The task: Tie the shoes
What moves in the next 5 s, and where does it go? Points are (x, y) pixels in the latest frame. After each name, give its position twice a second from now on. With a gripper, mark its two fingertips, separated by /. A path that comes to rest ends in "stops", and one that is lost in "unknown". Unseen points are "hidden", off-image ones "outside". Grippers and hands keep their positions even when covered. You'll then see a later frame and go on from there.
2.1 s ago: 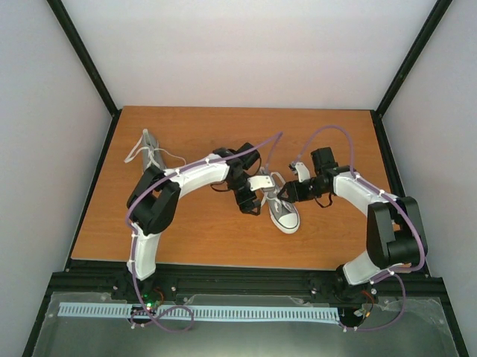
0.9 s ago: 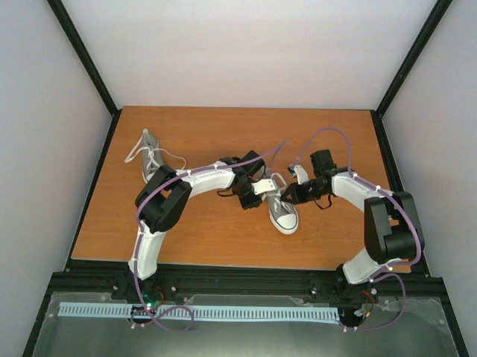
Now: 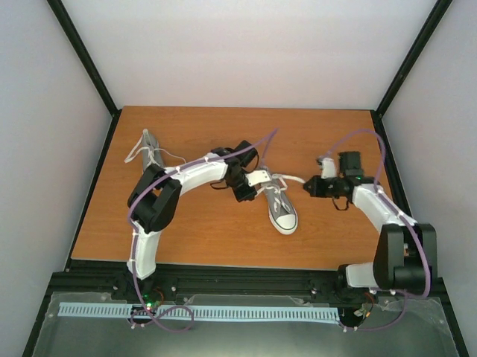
grey sneaker with white toe cap: (279, 201) (279, 201) (278, 201) (277, 202) (267, 197) (264, 198) (257, 201) (253, 203) stops
white shoelace: (279, 187) (279, 189) (278, 190) (277, 192) (269, 192) (267, 192) (260, 196) (257, 196) (259, 193) stops
robot's left gripper: (252, 198)/(252, 199) (218, 182)/(218, 182) (197, 180)/(197, 180) (225, 191)/(225, 191) (245, 202)/(245, 202) (246, 213)/(246, 213) (240, 222)/(240, 222) (233, 199)/(233, 199) (237, 163)/(237, 163) stops
robot's right gripper: (304, 187)/(305, 187) (346, 193)/(346, 193) (362, 203)/(362, 204) (315, 196)/(316, 197) (281, 211)/(281, 211) (277, 208)/(278, 208) (267, 209)/(268, 209) (283, 199)/(285, 200) (267, 193)/(280, 186) (248, 184)/(253, 176) (250, 172)/(251, 172)

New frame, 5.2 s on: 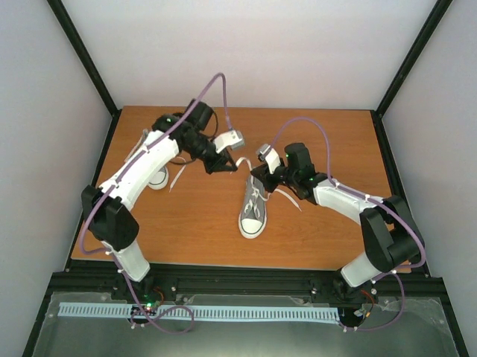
robot's left gripper: (236, 169)/(236, 169) (232, 200)/(236, 208) (248, 181)/(251, 187) (256, 181)/(257, 184) (258, 185)/(258, 186) stops
robot's right gripper: (252, 172)/(252, 172) (257, 178)/(257, 178) (260, 179)/(260, 179) (261, 175)/(262, 175) (263, 177)/(268, 177) (285, 198)/(301, 197) (295, 207)/(297, 207) (271, 161)/(272, 161) (244, 158)/(247, 159) (255, 147)/(265, 148) (264, 172)/(274, 178)

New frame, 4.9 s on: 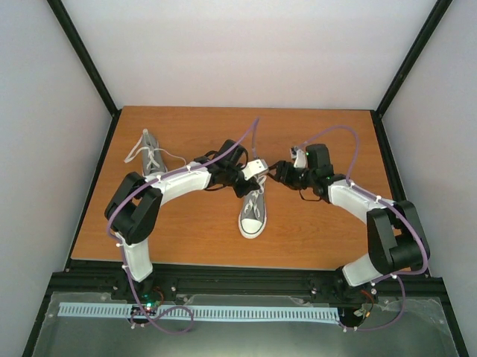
robot's left gripper: (259, 188)/(259, 188) (259, 188)/(259, 188) (259, 187)/(259, 188) (238, 169)/(241, 185) (231, 159)/(232, 177) (226, 178)/(226, 178) (237, 204)/(237, 204) (272, 210)/(272, 210) (282, 217)/(281, 220) (281, 203)/(280, 215) (216, 162)/(217, 179)
robot's right gripper: (265, 171)/(275, 176) (258, 171)/(267, 176) (262, 176)/(263, 176) (262, 174)/(262, 174) (262, 175)/(263, 175) (262, 176)/(263, 176) (261, 172)/(261, 172) stops

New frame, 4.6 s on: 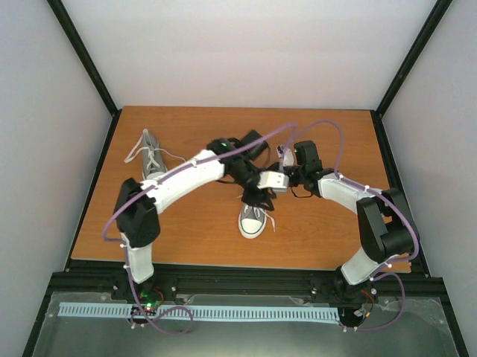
robot's left gripper: (274, 197)/(272, 208) (215, 174)/(214, 192) (238, 186)/(237, 201) (251, 181)/(252, 191) (256, 180)/(257, 189) (258, 183)/(258, 184) (257, 184)/(257, 184) (256, 185)/(256, 187) stops
robot's right gripper: (261, 175)/(261, 175) (259, 172)/(259, 172) (255, 172)/(255, 172) (253, 171)/(254, 171) (253, 172)/(253, 172) (252, 171)/(258, 171) (266, 174)/(272, 175) (261, 184)/(265, 184) (261, 186)/(261, 186) stops

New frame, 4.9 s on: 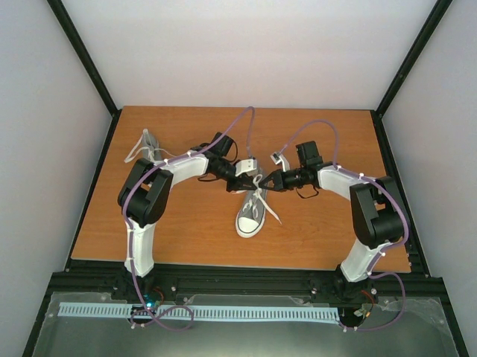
robot's left gripper: (257, 186)/(257, 189) (257, 188)/(257, 188) (257, 186)/(257, 187) (257, 186)/(257, 187) (257, 186)/(257, 187) (257, 179)/(258, 188) (264, 172)/(265, 181) (265, 177)/(266, 180) (261, 174)/(261, 174) (263, 166)/(264, 173) (263, 175)/(263, 180)

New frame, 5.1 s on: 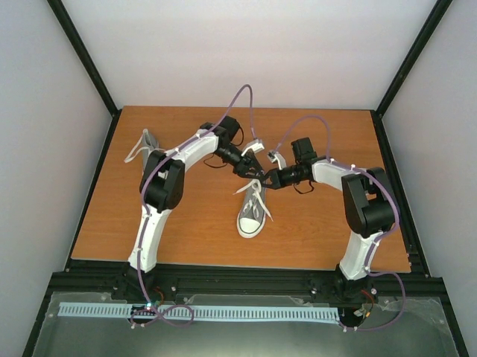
robot's left gripper: (262, 173)/(263, 178) (263, 173)/(263, 176) (259, 179)/(259, 179) (251, 177)/(251, 177) (246, 179)/(246, 179) (242, 181)/(242, 182) (238, 183)/(239, 183) stops
robot's right gripper: (258, 184)/(258, 184) (257, 185)/(257, 185) (259, 186)/(260, 186) (264, 190)/(265, 190) (270, 194)/(270, 194) (272, 200)/(273, 200) (276, 206)/(277, 206) (270, 185)/(278, 187) (259, 186)/(264, 187) (265, 192)/(265, 192) (267, 200)/(268, 200)

